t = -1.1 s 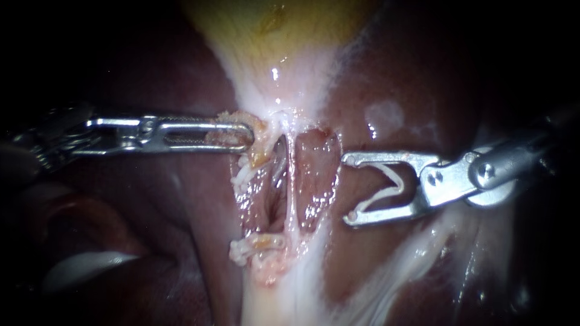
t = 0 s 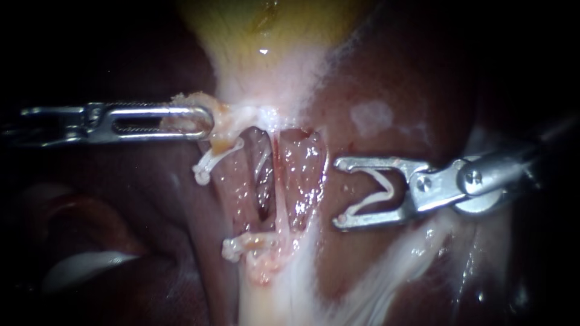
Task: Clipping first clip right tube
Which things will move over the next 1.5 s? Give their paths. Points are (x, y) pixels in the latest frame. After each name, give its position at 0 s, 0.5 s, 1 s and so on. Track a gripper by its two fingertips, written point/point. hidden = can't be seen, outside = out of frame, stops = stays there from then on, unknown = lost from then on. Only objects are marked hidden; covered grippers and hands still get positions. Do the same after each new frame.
white surgical clip: (372, 192) (324, 207) (295, 214) (286, 211)
clipped duct stump: (249, 245) (249, 245) (241, 240) (239, 235)
right gripper: (334, 164)/(335, 224) (295, 184)/(290, 235) (273, 192)/(265, 239) (260, 196)/(256, 232)

